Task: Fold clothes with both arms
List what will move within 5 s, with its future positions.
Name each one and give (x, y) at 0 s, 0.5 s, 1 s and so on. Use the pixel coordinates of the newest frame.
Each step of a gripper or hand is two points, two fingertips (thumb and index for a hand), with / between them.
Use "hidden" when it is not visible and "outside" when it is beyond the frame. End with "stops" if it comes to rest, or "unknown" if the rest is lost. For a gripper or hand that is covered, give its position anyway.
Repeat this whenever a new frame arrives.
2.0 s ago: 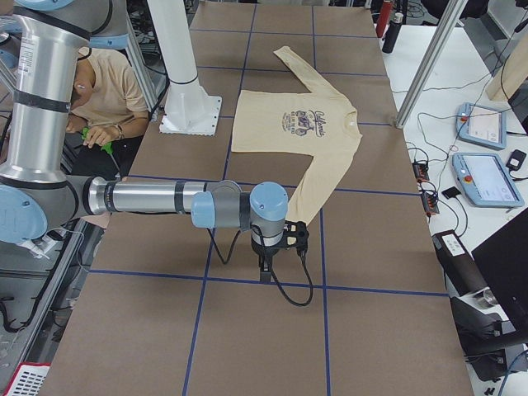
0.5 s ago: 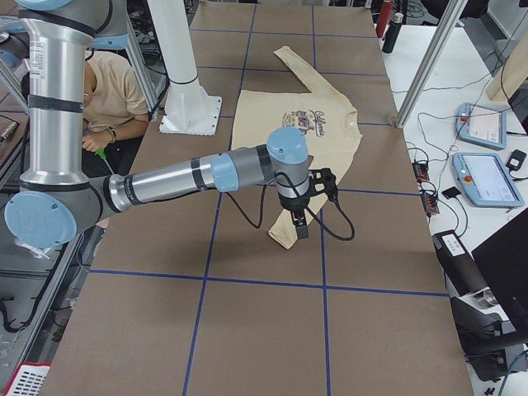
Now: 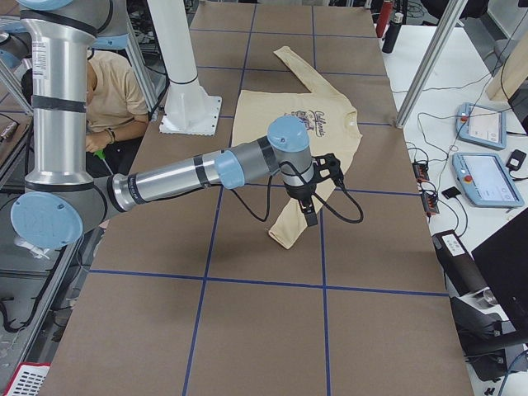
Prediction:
robot's right gripper: (303, 198)/(311, 223) (292, 204)/(294, 229) (288, 217)/(288, 240) (290, 227)/(290, 245) (289, 235)/(290, 250) (291, 237)/(291, 250) (290, 239)/(291, 251) (289, 240)/(289, 252) (288, 242)/(289, 251) (288, 243)/(289, 250) (291, 239)/(291, 239)

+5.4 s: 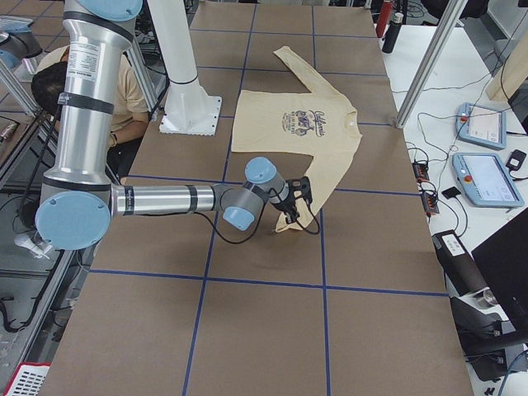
cream long-sleeve printed shirt: (301, 132) (301, 127) (300, 123) (299, 120) stops
hand on the left: outside outside (87, 121)/(91, 119) (86, 123)/(89, 125) (84, 125)/(86, 132) (84, 131)/(84, 139) (85, 129)/(85, 136) (85, 126)/(87, 134) (86, 123)/(88, 130) (87, 120)/(89, 128) outside
hand on the right: outside outside (82, 143)/(78, 152) (82, 142)/(78, 151) (82, 141)/(78, 150) (82, 134)/(76, 141) (84, 131)/(79, 140) (85, 129)/(81, 138) (86, 127)/(82, 137) (86, 125)/(82, 135) outside
robot's left gripper: outside outside outside outside outside outside outside outside (304, 12)/(296, 19) (292, 28)/(286, 36) (286, 40)/(281, 48)
robot's right gripper: (298, 214)/(298, 214) (324, 155)/(324, 155) (340, 101)/(340, 101) (336, 79)/(336, 79) (332, 67)/(332, 67) (333, 54)/(332, 57) (344, 45)/(340, 56) (354, 55)/(353, 68) (347, 95)/(351, 111) (323, 141)/(330, 160) (305, 166)/(312, 187)

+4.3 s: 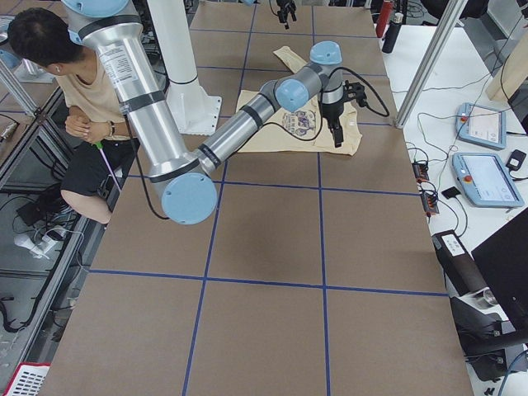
robot's left gripper: (294, 23)/(288, 30) (288, 37)/(283, 45) (282, 46)/(277, 53) (279, 50)/(275, 55) (278, 51)/(275, 56) (277, 53)/(277, 53) (277, 52)/(277, 52) (282, 57)/(282, 57) (300, 64)/(300, 64) (316, 75)/(316, 75) (331, 99)/(331, 99)
robot's right gripper: (331, 130)/(337, 147) (308, 161)/(316, 182) (303, 167)/(310, 189) stops

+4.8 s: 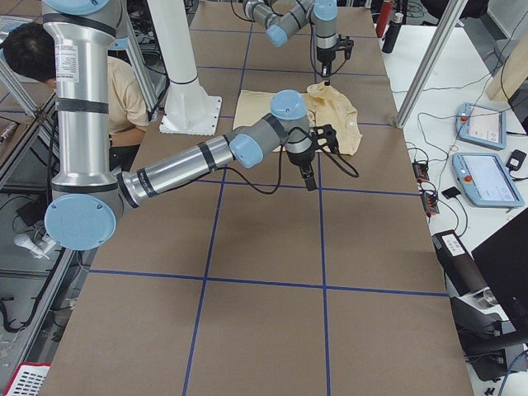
robot's left gripper: (326, 85)/(326, 85) (328, 113)/(328, 113) (324, 112)/(325, 122) (314, 98)/(312, 108) (289, 70)/(284, 77) (266, 70)/(262, 77) (251, 80)/(249, 86) (246, 87)/(246, 90) (244, 90)/(243, 93) stops
robot's right gripper: (305, 167)/(312, 189) (305, 167)/(311, 189) (307, 162)/(313, 184) (301, 135)/(303, 155) (276, 122)/(275, 140) (256, 126)/(253, 143) (253, 128)/(250, 144) stops

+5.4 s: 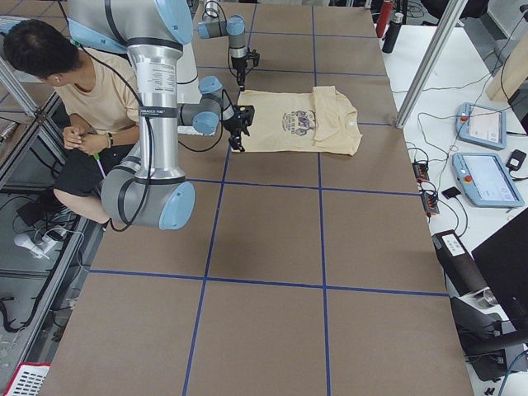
cream long-sleeve printed shirt: (296, 122) (296, 122) (296, 121) (296, 121) (296, 121) (295, 121) (283, 114) (272, 107) (276, 109) (281, 112) (283, 112)
hand on the left: (79, 131)/(82, 139) (82, 109)/(78, 109) (85, 88)/(75, 82) (86, 88)/(76, 81) (87, 88)/(77, 81) (88, 87)/(78, 80) (88, 86)/(78, 79) (89, 84)/(79, 78) (94, 67)/(85, 61) (100, 50)/(91, 43) (104, 51)/(95, 44)
robot's left gripper: (243, 92)/(243, 92) (243, 91)/(243, 91) (242, 90)/(242, 90) (242, 90)/(242, 90) (242, 90)/(242, 90) (242, 89)/(242, 89) (240, 79)/(240, 80) (227, 50)/(227, 50) (231, 51)/(230, 51) (260, 57)/(260, 57) (274, 52)/(274, 53)
robot's right gripper: (247, 135)/(243, 151) (241, 143)/(238, 154) (238, 144)/(236, 152) (237, 146)/(236, 153) (238, 148)/(237, 152) (238, 149)/(238, 150) (239, 134)/(239, 135) (219, 106)/(219, 106) (222, 100)/(222, 100) (256, 101)/(256, 101) (276, 100)/(276, 101)

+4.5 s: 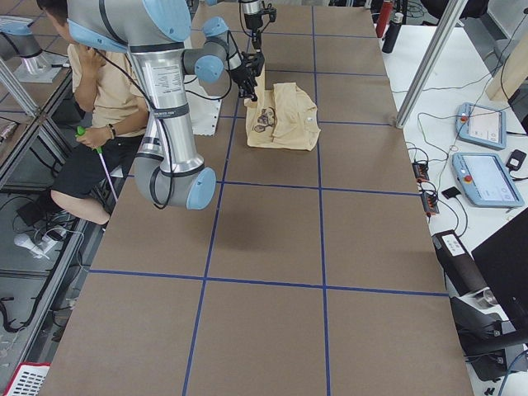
hand on the left: (100, 50)/(91, 43) (103, 51)/(95, 44) (107, 52)/(99, 45) (111, 53)/(103, 45) (111, 53)/(104, 45) (103, 93)/(99, 95) (93, 135)/(93, 146) (86, 118)/(82, 127) (79, 102)/(72, 109) (75, 85)/(66, 90) (74, 69)/(64, 71)
hand on the right: (83, 130)/(77, 139) (85, 131)/(78, 139) (86, 131)/(80, 139) (87, 131)/(82, 139) stops
robot's left gripper: (260, 58)/(260, 58) (274, 52)/(274, 53) (284, 59)/(284, 60) (299, 74)/(299, 74) (307, 72)/(307, 72) (308, 67)/(307, 72) (298, 64)/(294, 73) (275, 77)/(273, 84) (262, 85)/(260, 93) (261, 88)/(260, 95) (259, 92)/(258, 97)
robot's right gripper: (255, 101)/(255, 101) (275, 100)/(275, 100) (295, 109)/(295, 109) (310, 117)/(310, 117) (315, 127)/(315, 127) (320, 118)/(318, 128) (322, 114)/(321, 131) (326, 131)/(328, 149) stops

